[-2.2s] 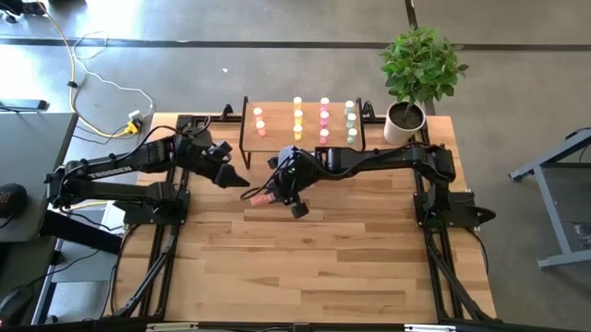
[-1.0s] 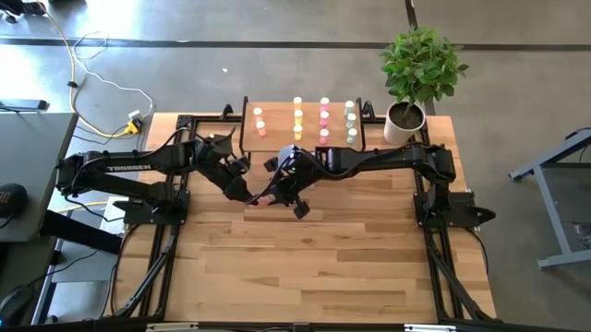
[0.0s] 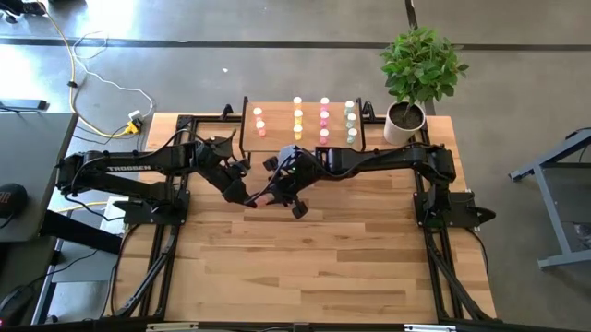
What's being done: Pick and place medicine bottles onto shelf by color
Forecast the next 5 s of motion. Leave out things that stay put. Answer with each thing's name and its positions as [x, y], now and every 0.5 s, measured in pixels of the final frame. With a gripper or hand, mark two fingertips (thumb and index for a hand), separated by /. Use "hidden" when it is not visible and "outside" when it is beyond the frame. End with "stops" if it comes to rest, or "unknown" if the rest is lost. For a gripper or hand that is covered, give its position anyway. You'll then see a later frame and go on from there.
red bottle with white cap: [260, 201] [260, 191] [261, 181] [263, 158] [264, 139] [263, 129] [260, 122] stops
robot's left gripper: [255, 206]/[256, 207] [257, 202]/[258, 204] [261, 188]/[262, 190] [263, 162]/[265, 166] [262, 142]/[265, 146] [262, 130]/[266, 135] [261, 121]/[265, 126] stops
robot's right gripper: [266, 202]/[262, 196] [265, 194]/[261, 183] [267, 175]/[266, 163] [267, 141]/[271, 131] [268, 121]/[274, 116] [264, 108]/[268, 101] [265, 111]/[268, 100] [262, 119]/[264, 108] [260, 119]/[263, 109] stops

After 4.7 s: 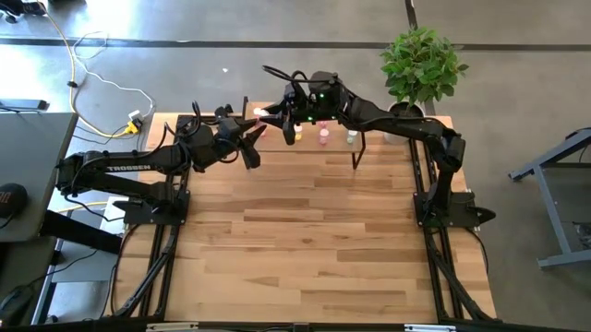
red bottle with white cap: [261, 119] [261, 119] [263, 114] [264, 119] [263, 119] [263, 131] [262, 138] stops
robot's left gripper: [262, 120]/[266, 125] [262, 121]/[269, 130] [255, 118]/[266, 131] [241, 112]/[253, 124] [229, 107]/[242, 118] [230, 111]/[242, 122] stops
robot's right gripper: [261, 118]/[262, 113] [261, 118]/[262, 113] [263, 113]/[264, 108] [264, 119]/[265, 113] [260, 122]/[261, 116] [258, 143]/[258, 136] stops

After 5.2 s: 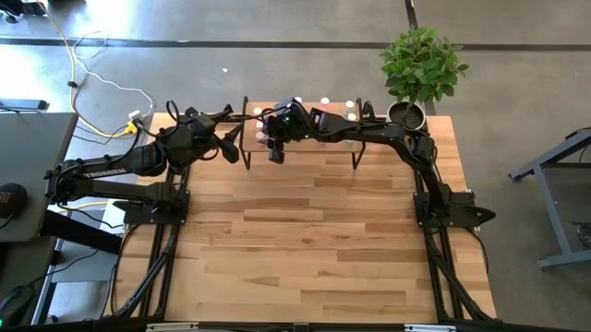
robot's left gripper: [230, 113]/[243, 124] [230, 113]/[243, 124] [230, 114]/[242, 125] [230, 114]/[242, 125] [230, 114]/[242, 125] [223, 116]/[233, 129] [226, 112]/[235, 126] [237, 95]/[245, 107] [247, 98]/[253, 109] [251, 103]/[256, 114] [254, 104]/[258, 115]
robot's right gripper: [258, 142]/[260, 133] [258, 141]/[259, 132] [256, 139]/[258, 131] [256, 136]/[257, 127] [258, 127]/[260, 119] [259, 99]/[263, 91] [269, 71]/[275, 64] [284, 66]/[289, 58] stops

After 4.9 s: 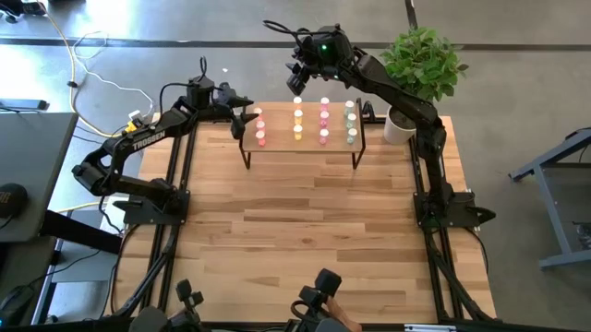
hand on the right: [322, 308]/[330, 297] [322, 308]/[330, 297] [322, 308]/[330, 297] [322, 308]/[330, 297] [317, 314]/[325, 304] [304, 327]/[314, 320] outside outside outside [275, 330]/[283, 323] [275, 330]/[282, 320]
robot's left gripper: [254, 103]/[258, 114] [253, 104]/[258, 115] [254, 105]/[259, 116] [253, 104]/[258, 115] [254, 102]/[259, 113] [248, 99]/[254, 110] [244, 116]/[249, 128] stops
robot's right gripper: [287, 64]/[293, 57] [287, 65]/[293, 57] [288, 65]/[293, 58] [288, 65]/[293, 58] [287, 66]/[292, 59] [280, 85]/[284, 78] [268, 115]/[270, 107] [266, 126]/[267, 118] [264, 130]/[264, 122] [262, 130]/[262, 122] [261, 125]/[262, 117]

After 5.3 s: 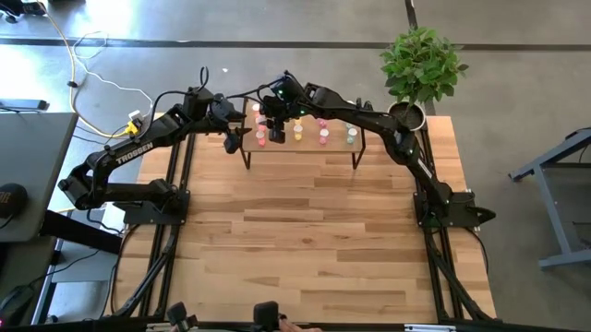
hand on the left: outside outside [174, 328]/[167, 319] [178, 323]/[170, 312] [182, 320]/[175, 308] [182, 318]/[175, 307] [181, 317]/[173, 306] stops
hand on the right: [274, 329]/[282, 319] [276, 329]/[284, 320] [279, 330]/[288, 321] [281, 329]/[290, 320] [282, 329]/[290, 320] [282, 329]/[290, 320] [282, 329]/[290, 320] [282, 329]/[290, 320] [282, 328]/[292, 318] [288, 321]/[297, 312] [288, 310]/[297, 299]
robot's left gripper: [246, 117]/[251, 129] [246, 117]/[251, 129] [244, 114]/[250, 126] [242, 103]/[250, 115] [245, 100]/[253, 112] [247, 101]/[254, 112] [245, 97]/[253, 108] stops
robot's right gripper: [260, 124]/[260, 116] [262, 123]/[263, 114] [262, 119]/[264, 110] [263, 117]/[265, 108] [263, 117]/[265, 109] [263, 117]/[265, 109] [263, 117]/[265, 109] [263, 117]/[265, 109] [263, 117]/[265, 108] [267, 110]/[270, 102] [269, 90]/[273, 82]

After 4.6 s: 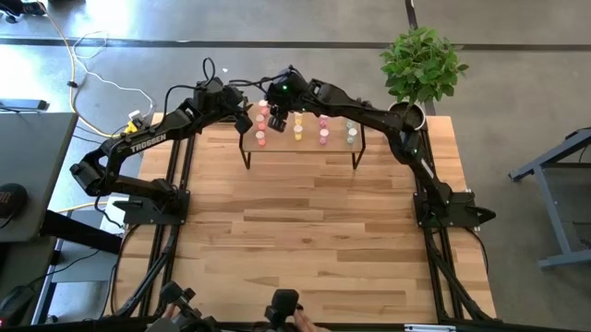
hand on the right: [289, 320]/[298, 310] [288, 307]/[296, 296] [287, 309]/[296, 298] [287, 310]/[296, 300] [285, 311]/[295, 301] [284, 312]/[294, 302] [293, 319]/[301, 312] outside outside outside outside
robot's left gripper: [243, 93]/[252, 105] [243, 91]/[252, 102] [242, 94]/[251, 105] [243, 94]/[251, 105] [243, 94]/[251, 105] [243, 94]/[251, 105] [240, 94]/[248, 105] [240, 114]/[245, 126] [229, 137]/[233, 150] [230, 153]/[231, 165] [235, 160]/[235, 172]
robot's right gripper: [269, 106]/[272, 98] [268, 88]/[271, 80] [269, 104]/[272, 97] [269, 106]/[272, 98] [267, 105]/[270, 97] [267, 107]/[270, 99] [271, 106]/[275, 98] [274, 109]/[278, 102] [271, 111]/[276, 104] [281, 96]/[287, 89] [314, 82]/[320, 74]

